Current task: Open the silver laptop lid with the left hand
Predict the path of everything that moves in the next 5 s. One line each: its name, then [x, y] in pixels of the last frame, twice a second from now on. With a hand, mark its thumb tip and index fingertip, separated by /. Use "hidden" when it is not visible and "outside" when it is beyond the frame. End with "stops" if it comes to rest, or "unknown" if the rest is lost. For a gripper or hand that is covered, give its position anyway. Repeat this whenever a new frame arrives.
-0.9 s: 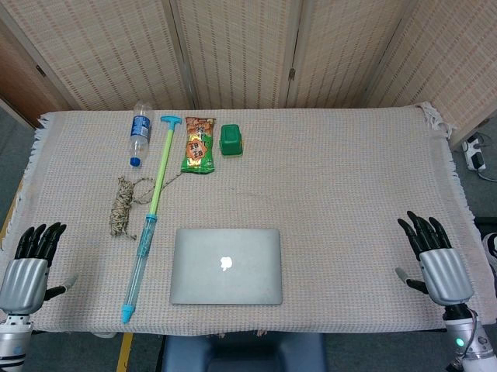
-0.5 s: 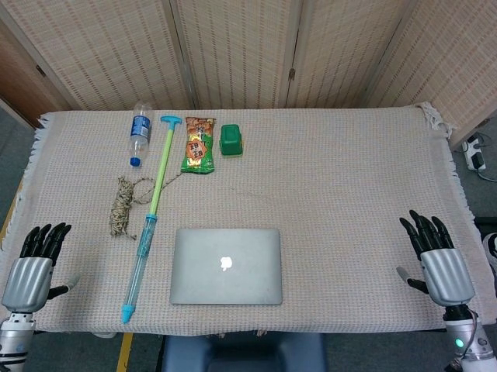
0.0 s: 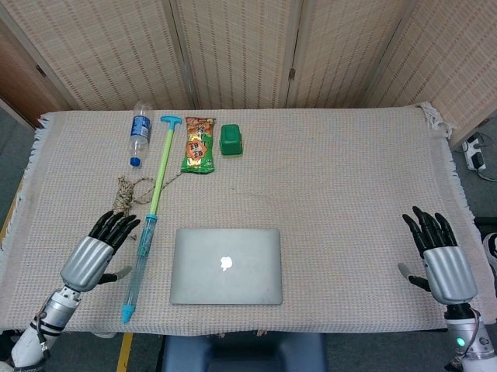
silver laptop: [226, 266] [226, 266] [226, 266] [226, 266] [226, 265] [226, 259] [223, 247] [223, 237] [226, 232] [228, 230] [227, 227]
left robot hand: [131, 267]/[140, 221] [193, 296]/[219, 260] [222, 309]/[254, 281] [232, 307]/[264, 279] [229, 305]/[262, 277] [229, 299]/[257, 272] [224, 284]/[247, 260] [223, 264]/[242, 241] [229, 245]/[248, 221] [231, 237]/[251, 213] [229, 234]/[249, 210]
right robot hand: [399, 263]/[403, 215] [396, 264]/[401, 215] [393, 263]/[397, 215] [395, 263]/[399, 215] [396, 263]/[401, 215] [394, 264]/[398, 216] [387, 270]/[388, 222] [370, 280]/[364, 235] [340, 289]/[320, 259] [305, 287]/[278, 268] [276, 276]/[251, 259]

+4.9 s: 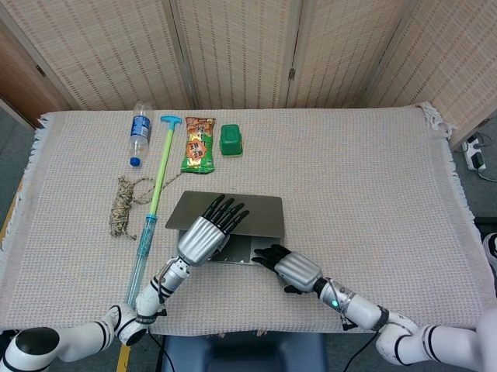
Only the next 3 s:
silver laptop: [227, 228] [226, 224] [225, 222] [225, 216] [226, 206] [226, 199] [226, 200]
left robot hand: [229, 236]/[249, 212] [228, 229]/[248, 205] [224, 208]/[241, 181] [210, 181]/[221, 149] [189, 161]/[194, 127] [169, 149]/[170, 113] [158, 162]/[162, 125]
right robot hand: [277, 276]/[252, 259] [273, 275]/[248, 260] [271, 272]/[247, 257] [269, 270]/[245, 253] [269, 268]/[246, 251] [270, 265]/[247, 248] [276, 260]/[252, 241]

